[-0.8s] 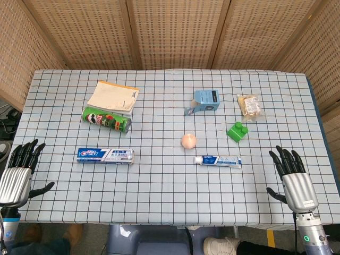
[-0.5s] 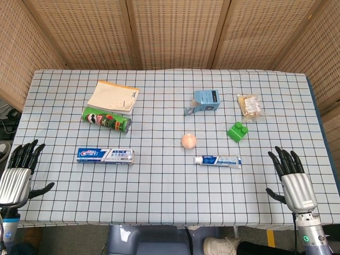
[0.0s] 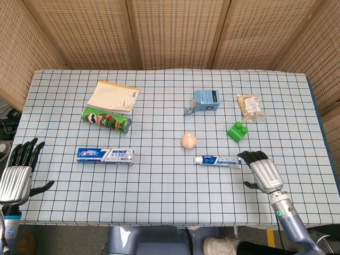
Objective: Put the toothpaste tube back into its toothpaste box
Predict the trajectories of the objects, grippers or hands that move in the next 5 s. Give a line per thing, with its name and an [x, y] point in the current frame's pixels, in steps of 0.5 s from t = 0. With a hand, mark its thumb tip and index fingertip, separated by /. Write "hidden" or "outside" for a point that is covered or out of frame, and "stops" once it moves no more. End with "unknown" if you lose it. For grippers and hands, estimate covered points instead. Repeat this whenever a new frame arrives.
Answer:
blue and white toothpaste tube: [218, 161] [218, 161] [218, 161] [221, 162] [227, 163] [229, 166] [231, 167] [234, 162] [235, 145] [222, 134] [212, 139]
Crest toothpaste box: [105, 156] [105, 156] [105, 156] [105, 156] [105, 156] [105, 156] [106, 156] [110, 152] [126, 152] [146, 152] [151, 151]
left robot hand: [54, 182]/[44, 142] [54, 180]/[45, 141] [54, 180]/[45, 141] [55, 180]/[46, 141] [69, 173]/[68, 136] [94, 168]/[101, 140] [102, 164]/[105, 147] [112, 161]/[110, 146] [131, 161]/[128, 144] [149, 161]/[147, 143] [154, 159]/[151, 142]
right robot hand: [244, 183]/[237, 155] [225, 172]/[221, 151] [219, 169]/[216, 154] [221, 168]/[220, 158] [225, 168]/[224, 159] [228, 170]/[226, 162] [230, 171]/[228, 163] [233, 166]/[230, 157] [233, 148]/[228, 140] [219, 139]/[213, 131] [208, 145]/[201, 136]

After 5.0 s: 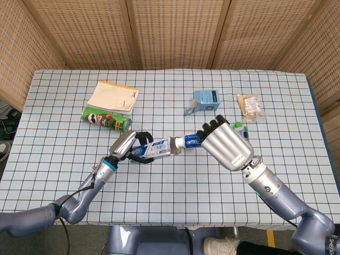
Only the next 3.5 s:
blue and white toothpaste tube: [212, 139] [204, 142] [193, 147] hidden hidden hidden hidden hidden
Crest toothpaste box: [151, 151] [153, 151] [159, 153] [165, 155] [170, 156] [160, 157] [133, 158] [122, 162]
left robot hand: [154, 159]/[151, 142] [155, 160]/[153, 142] [161, 162]/[158, 143] [166, 164]/[162, 145] [169, 165]/[165, 146] [159, 165]/[155, 147] [132, 165]/[129, 150] [120, 168]/[120, 153]
right robot hand: [208, 145]/[201, 136] [200, 148]/[191, 142] [189, 152]/[180, 150] [190, 147]/[155, 143] [208, 136]/[162, 120] [233, 122]/[212, 91] [251, 131]/[240, 102] [254, 140]/[244, 113]

